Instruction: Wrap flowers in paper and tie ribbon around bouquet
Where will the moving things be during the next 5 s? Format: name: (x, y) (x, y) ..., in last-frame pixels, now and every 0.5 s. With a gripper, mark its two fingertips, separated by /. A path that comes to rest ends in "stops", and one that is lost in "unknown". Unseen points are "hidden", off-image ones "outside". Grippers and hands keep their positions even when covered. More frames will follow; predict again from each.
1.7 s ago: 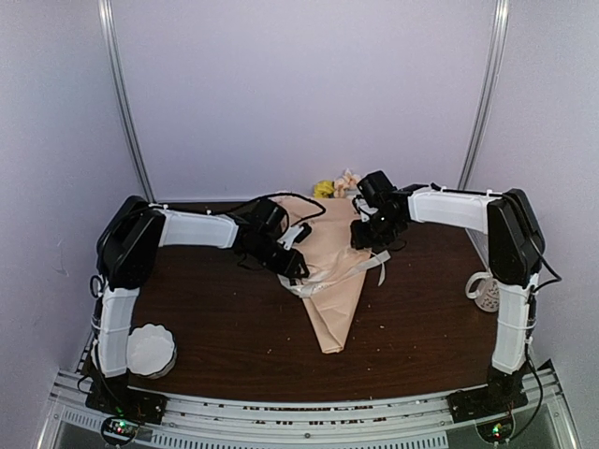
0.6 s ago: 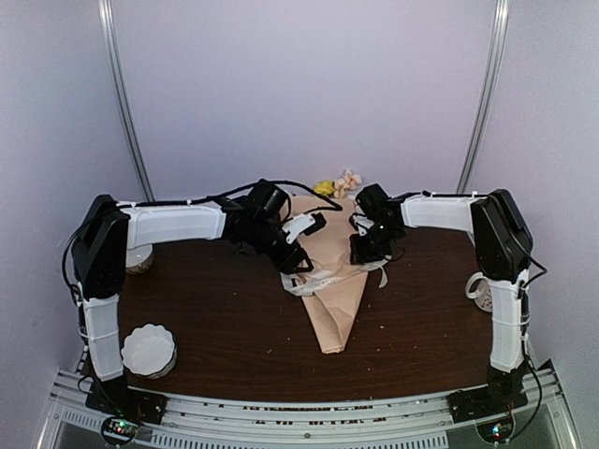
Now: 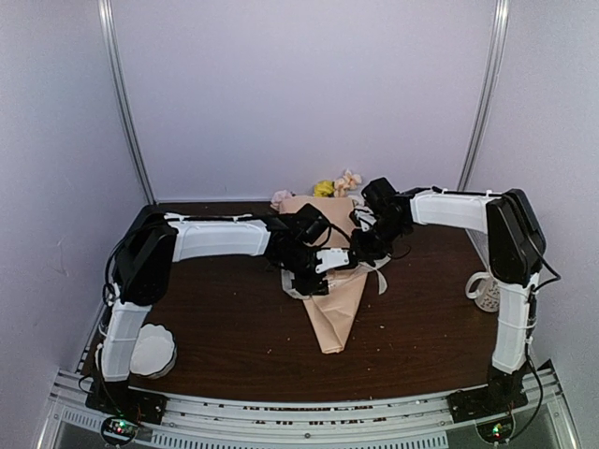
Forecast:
robot's left gripper: (324, 276)/(326, 294) (324, 283)/(324, 284) (319, 274)/(319, 275) (322, 269)/(322, 270) (319, 270)/(319, 270) (320, 268)/(320, 268) (320, 266)/(320, 267) (319, 266)/(319, 266) (317, 266)/(317, 266) (314, 263)/(318, 271) (283, 234)/(291, 238)
robot's right gripper: (350, 259)/(359, 259) (360, 261)/(374, 260) (365, 253)/(365, 253) (324, 230)/(324, 230) (327, 243)/(327, 243) (343, 275)/(345, 275) (360, 252)/(376, 250) (341, 284)/(359, 284) (348, 288)/(354, 288) (356, 291)/(356, 291) (355, 291)/(355, 291)

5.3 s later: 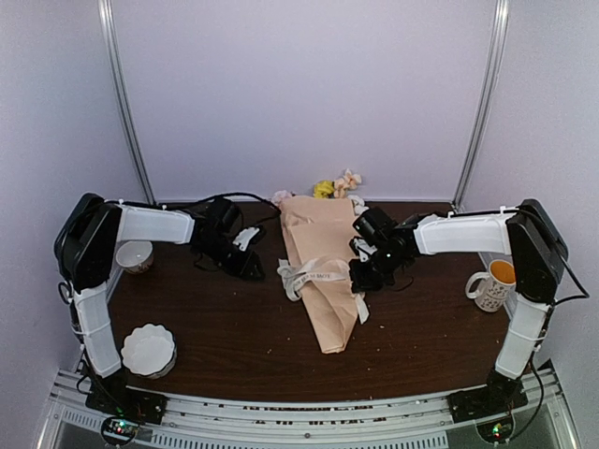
white printed ribbon: (319, 278) (320, 278) (321, 277) (322, 276) (322, 271) (325, 264) (324, 255) (320, 254) (326, 260) (329, 263) (330, 264)
robot's left gripper: (257, 275)/(265, 277) (274, 292)/(282, 305) (280, 283)/(285, 296) (290, 287)/(290, 288) (280, 282)/(280, 283) (261, 274)/(261, 274) (232, 253)/(232, 253) (207, 253)/(207, 253) (193, 251)/(193, 252) (190, 250)/(190, 250) (235, 230)/(235, 230)
robot's right gripper: (354, 290)/(354, 290) (352, 289)/(352, 289) (350, 287)/(350, 287) (350, 287)/(350, 287) (359, 284)/(359, 284) (393, 279)/(393, 279) (423, 269)/(423, 269) (443, 259)/(443, 259) (473, 248)/(473, 248) (480, 245)/(480, 245) (421, 196)/(422, 196)

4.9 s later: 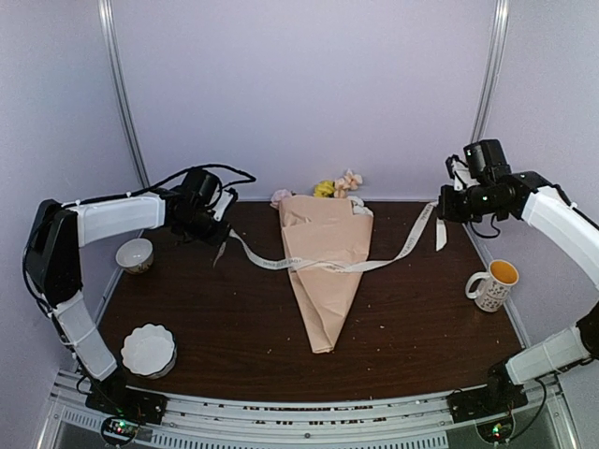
peach paper-wrapped bouquet: (326, 251) (326, 251) (326, 251) (320, 250) (316, 254) (322, 262) stops
white printed ribbon: (331, 266) (326, 258) (325, 257) (327, 261) (331, 268) (335, 280) (333, 279) (332, 282) (332, 282) (332, 282) (337, 286)
robot's left gripper: (223, 236)/(223, 236) (266, 194)/(266, 194) (270, 192)/(270, 193) (193, 195)/(194, 195) (176, 221)/(177, 221) (166, 241)/(167, 240) (156, 242)/(156, 242) (153, 244)/(153, 244) (151, 245)/(152, 245) (151, 245)/(151, 245) (157, 239)/(157, 239)
robot's right gripper: (437, 210)/(437, 210) (357, 175)/(357, 175) (345, 177)/(345, 177) (455, 305)/(455, 305) (513, 297)/(513, 297) (538, 304)/(538, 304) (544, 310)/(544, 310) (544, 311)/(544, 311) (544, 312)/(544, 312) (544, 311)/(544, 311) (535, 275)/(535, 275)

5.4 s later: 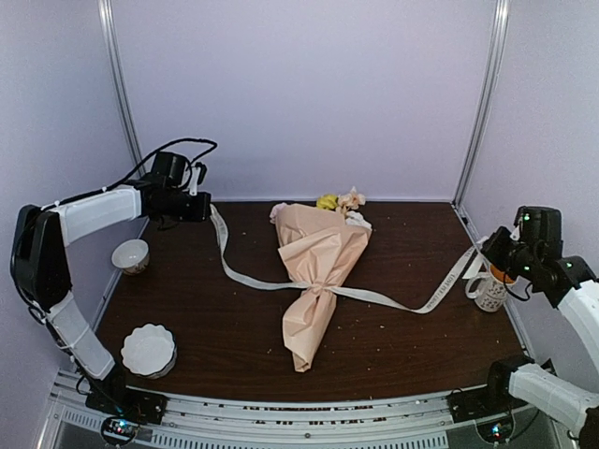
white printed ribbon: (343, 290) (333, 286) (325, 281) (316, 277) (317, 279) (322, 283) (335, 298) (337, 302) stops
robot's left gripper: (210, 212)/(211, 212) (245, 155)/(245, 156) (264, 157)/(264, 158) (284, 137)/(284, 137) (284, 124)/(284, 124) (255, 132)/(255, 132) (235, 287)/(243, 293) (261, 263)/(272, 288) (289, 230)/(289, 253) (300, 248)/(298, 267) (305, 265)/(304, 271)
robot's right gripper: (484, 244)/(484, 244) (388, 236)/(388, 236) (372, 297)/(401, 288) (289, 272)/(309, 256) (281, 256)/(292, 248) (285, 260)/(286, 260) (296, 261)/(296, 261) (298, 263)/(298, 263) (306, 274)/(306, 273) (302, 278)/(302, 278) (301, 277)/(301, 277)

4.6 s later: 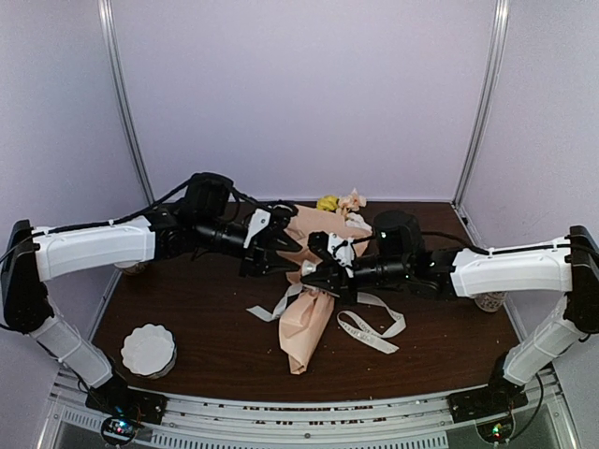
white printed ribbon: (339, 305) (339, 305) (339, 305) (339, 305) (338, 303) (336, 302) (335, 302) (330, 301) (322, 279) (307, 283) (303, 290)
robot's left gripper: (301, 250)/(299, 269) (305, 266)/(304, 271) (306, 261)/(305, 269) (305, 264)/(305, 265) (301, 266)/(301, 266) (301, 262)/(301, 263) (300, 263)/(300, 263) (299, 265)/(299, 265) (293, 274)/(293, 275) (292, 284)/(292, 284) (292, 284)/(292, 284)
robot's right gripper: (302, 279)/(302, 279) (302, 277)/(302, 277) (301, 277)/(301, 277) (302, 277)/(302, 276) (322, 289)/(328, 275) (371, 317)/(385, 311) (378, 351)/(393, 344) (375, 350)/(376, 350) (324, 154)/(324, 154) (225, 187)/(229, 187) (264, 230)/(288, 224)

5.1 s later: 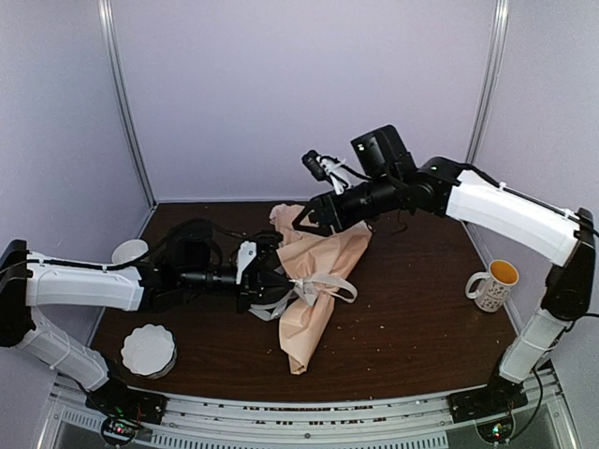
white printed ribbon: (303, 291) (303, 292) (302, 293) (299, 293) (296, 294) (292, 293) (300, 294) (308, 299) (319, 307) stops
robot's left gripper: (292, 284)/(292, 284) (295, 281)/(295, 282) (295, 280)/(295, 281) (278, 254)/(289, 272) (232, 279)/(251, 283) (239, 291)/(239, 291) (270, 275)/(270, 275) (296, 307)/(296, 308) (359, 335)/(359, 335) (395, 339)/(386, 365) (347, 276)/(347, 310)
robot's right gripper: (292, 227)/(307, 221) (297, 273)/(304, 263) (299, 278)/(301, 276) (303, 280)/(303, 280) (303, 281)/(303, 281) (303, 279)/(303, 279) (312, 257)/(312, 257) (309, 245)/(309, 245) stops

